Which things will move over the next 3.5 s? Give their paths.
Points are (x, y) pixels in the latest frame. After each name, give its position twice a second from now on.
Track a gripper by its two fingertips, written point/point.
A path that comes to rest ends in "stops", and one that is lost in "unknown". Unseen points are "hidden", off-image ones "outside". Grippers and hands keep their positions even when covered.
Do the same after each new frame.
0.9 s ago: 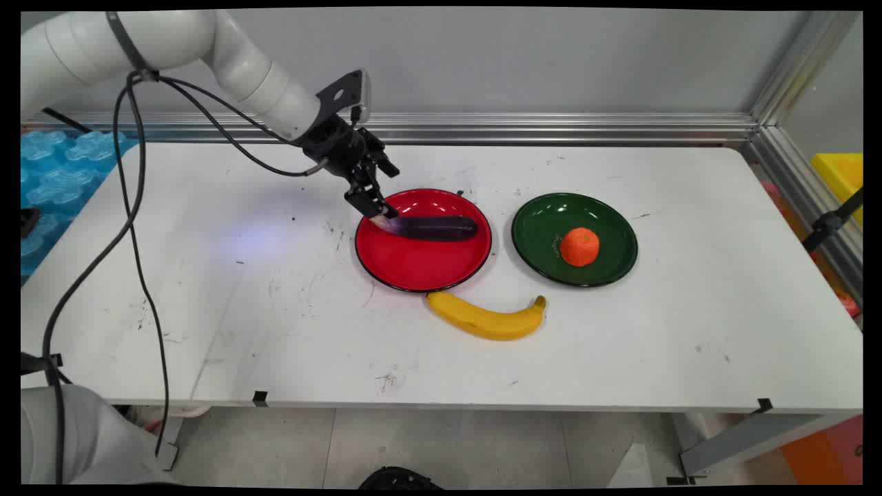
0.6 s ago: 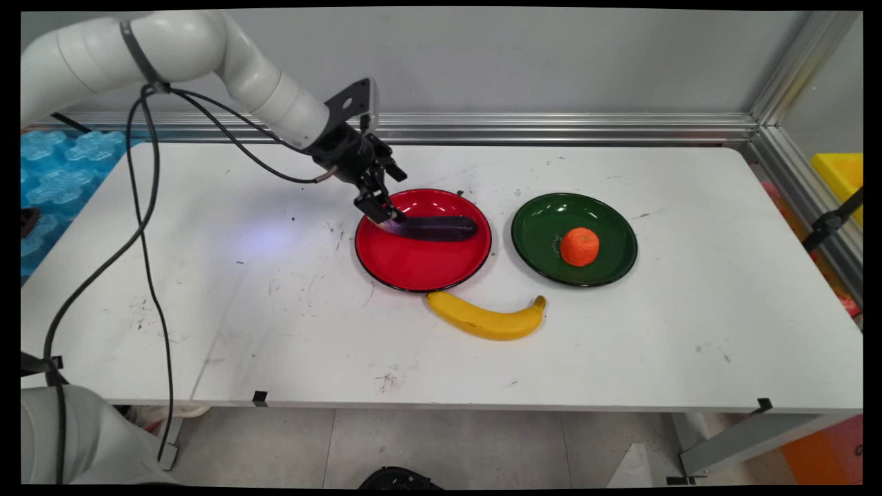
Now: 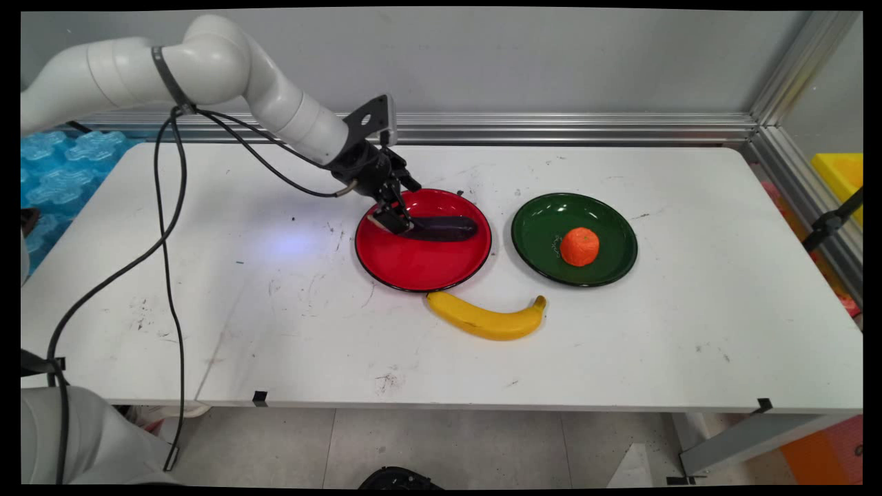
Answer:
purple eggplant: (427, 229) (427, 229) (427, 229) (425, 220) (436, 200) (469, 179) (521, 170) (558, 190)
black robot gripper: (409, 230)/(418, 189) (417, 237)/(424, 198) (422, 237)/(430, 211) (422, 225)/(428, 208) (432, 206)/(438, 191) (465, 187)/(470, 169) (518, 180)/(522, 162) (559, 197)/(561, 180)

